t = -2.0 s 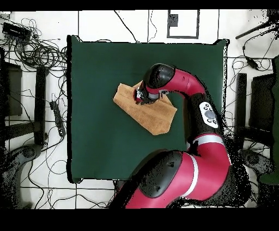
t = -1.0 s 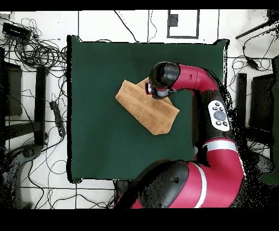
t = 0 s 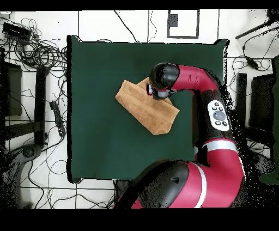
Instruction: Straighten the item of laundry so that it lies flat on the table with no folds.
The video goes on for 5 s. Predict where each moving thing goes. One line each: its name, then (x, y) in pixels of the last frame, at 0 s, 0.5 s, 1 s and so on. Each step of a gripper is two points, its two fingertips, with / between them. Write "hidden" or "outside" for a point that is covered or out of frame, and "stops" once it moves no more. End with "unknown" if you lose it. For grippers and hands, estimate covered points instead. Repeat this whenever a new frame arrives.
gripper: (151, 94)/(159, 93) (151, 95)/(159, 95) (151, 94)/(159, 93) (151, 93)/(159, 92) (155, 93)/(155, 93) (155, 93)/(155, 93) (152, 93)/(152, 93) (137, 89)/(137, 89) (128, 87)/(128, 87) (120, 88)/(120, 88) (114, 88)/(114, 88)

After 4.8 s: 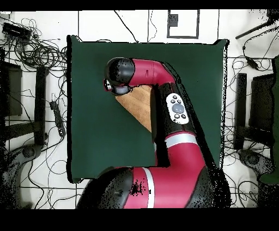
gripper: (115, 88)/(115, 88) (113, 87)/(113, 87) (118, 89)/(118, 89) (124, 90)/(124, 90) (126, 90)/(126, 90) (126, 90)/(126, 90) (117, 87)/(117, 87) (112, 93)/(112, 93) (117, 93)/(117, 93) (122, 92)/(122, 92) (123, 93)/(123, 93)

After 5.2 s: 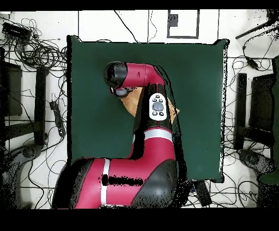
gripper: (123, 93)/(123, 93) (123, 91)/(123, 91) (123, 86)/(123, 86) (123, 83)/(123, 83) (121, 83)/(125, 82) (119, 83)/(128, 82) (119, 83)/(128, 82) (119, 82)/(128, 81) (119, 83)/(128, 82) (119, 88)/(128, 87) (120, 87)/(128, 86)

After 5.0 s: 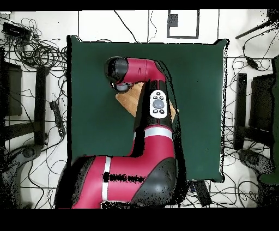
tan towel: (148, 105) (148, 105) (148, 104) (148, 104) (148, 104) (149, 104) (153, 103) (159, 106) (160, 102) (158, 100) (158, 101)
gripper: (120, 88)/(128, 87) (120, 87)/(128, 86) (121, 86)/(128, 85) (126, 85)/(126, 85) (126, 85)/(126, 85) (128, 84)/(128, 84) (142, 81)/(142, 81) (157, 83)/(157, 83) (159, 79)/(159, 79) (160, 82)/(160, 82) (160, 86)/(160, 86)

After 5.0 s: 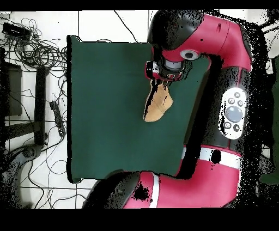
tan towel: (158, 101) (158, 103) (157, 109) (156, 112) (154, 111) (154, 110) (154, 108) (153, 106) (153, 103) (154, 100) (154, 97)
gripper: (160, 86)/(160, 86) (159, 94)/(159, 94) (157, 103)/(157, 103) (155, 110)/(155, 110) (156, 111)/(156, 111) (158, 107)/(158, 107) (159, 99)/(159, 99) (160, 93)/(160, 93) (162, 87)/(162, 87) (162, 79)/(162, 79) (163, 74)/(163, 74)

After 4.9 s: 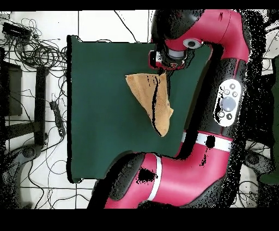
tan towel: (154, 98) (154, 95) (155, 93) (155, 92) (157, 91) (162, 88) (166, 86) (166, 82) (165, 79) (164, 78) (163, 81)
gripper: (163, 75)/(163, 75) (162, 70)/(162, 70) (160, 67)/(160, 67) (165, 66)/(165, 66) (172, 63)/(172, 63) (188, 59)/(188, 59) (189, 52)/(189, 52) (179, 45)/(179, 45) (175, 42)/(175, 42) (170, 40)/(170, 40) (158, 47)/(158, 47)

